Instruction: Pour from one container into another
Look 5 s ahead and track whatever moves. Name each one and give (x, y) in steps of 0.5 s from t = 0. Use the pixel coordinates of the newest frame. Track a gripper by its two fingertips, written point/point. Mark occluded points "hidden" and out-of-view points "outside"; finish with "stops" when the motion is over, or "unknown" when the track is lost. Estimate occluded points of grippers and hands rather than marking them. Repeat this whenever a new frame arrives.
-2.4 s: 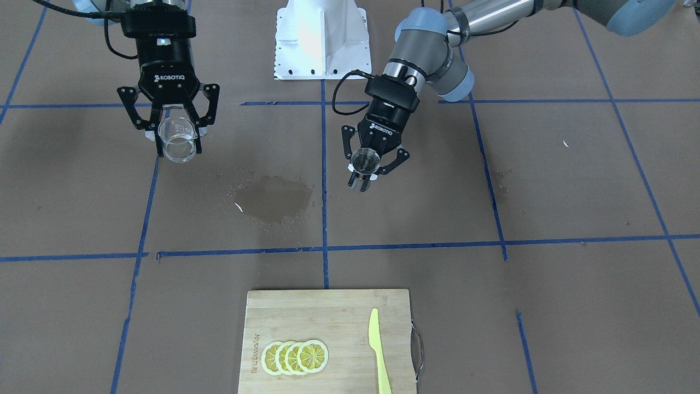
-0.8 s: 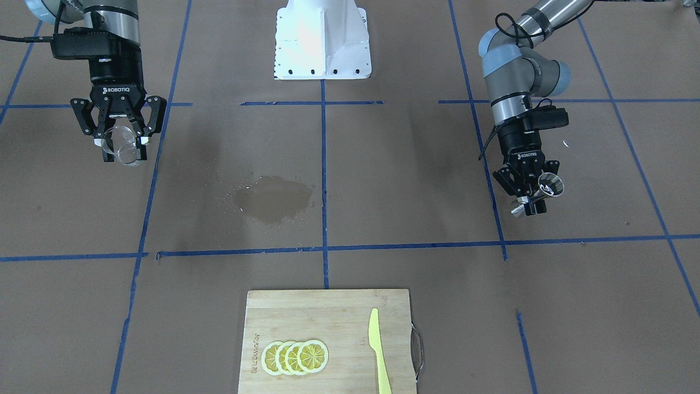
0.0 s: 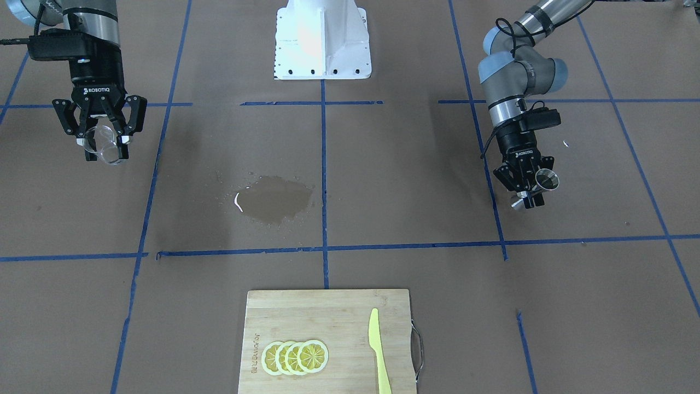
clear glass cup: (106, 144) (106, 145) (106, 148) (104, 153) (102, 156) (100, 160) (102, 166) (105, 173) (112, 174) (125, 169) (128, 168)
steel jigger: (537, 188) (528, 186) (522, 186) (519, 187) stops
robot's left gripper: (539, 206)/(531, 208) (528, 202)/(520, 204) (525, 201)/(516, 203) (524, 200)/(512, 202) (525, 199)/(510, 202) (529, 191)/(496, 198) (530, 177)/(494, 183) (522, 159)/(487, 162) (512, 132)/(476, 130) (499, 111)/(462, 107) (498, 106)/(461, 102)
robot's right gripper: (122, 162)/(94, 163) (123, 162)/(95, 163) (123, 164)/(95, 165) (120, 171)/(92, 171) (117, 174)/(89, 175) (112, 177)/(85, 176) (110, 182)/(85, 181) (113, 191)/(90, 191) (122, 188)/(99, 188) (135, 183)/(113, 183) (143, 180)/(121, 180)

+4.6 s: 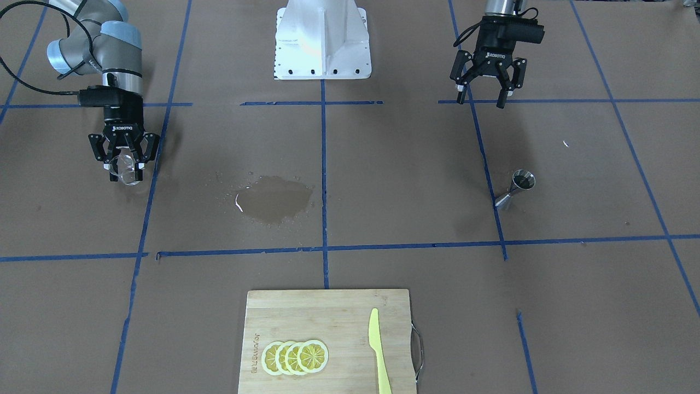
robot's left gripper: (498, 108)/(461, 104) (499, 105)/(461, 101) (500, 103)/(462, 98) (500, 103)/(463, 97) (499, 103)/(461, 98) (499, 104)/(461, 98) (495, 102)/(458, 95) (508, 102)/(468, 94) (536, 108)/(494, 97) (593, 130)/(545, 117) (685, 159)/(632, 143)
robot's right gripper: (137, 182)/(116, 182) (143, 180)/(121, 181) (150, 177)/(115, 178) (155, 173)/(115, 174) (153, 171)/(113, 172) (145, 157)/(105, 159) (141, 132)/(102, 137) (147, 104)/(107, 109) (113, 89)/(71, 96) (64, 90)/(15, 100) outside

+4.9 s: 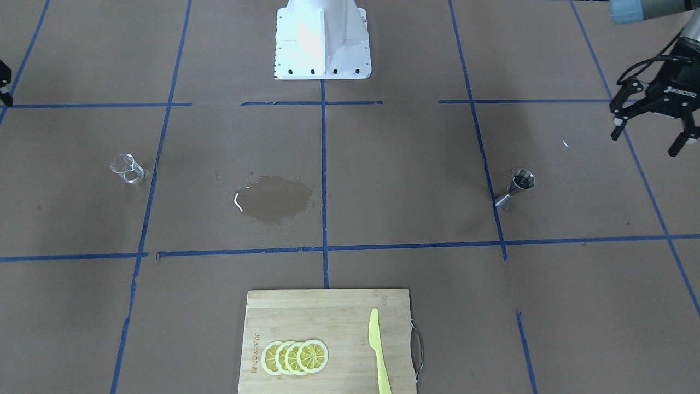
robot's left gripper: (663, 153)/(611, 138) outside/(686, 151) outside outside outside outside outside outside outside stops
robot's right gripper: (15, 103)/outside outside outside outside outside outside outside outside outside outside outside

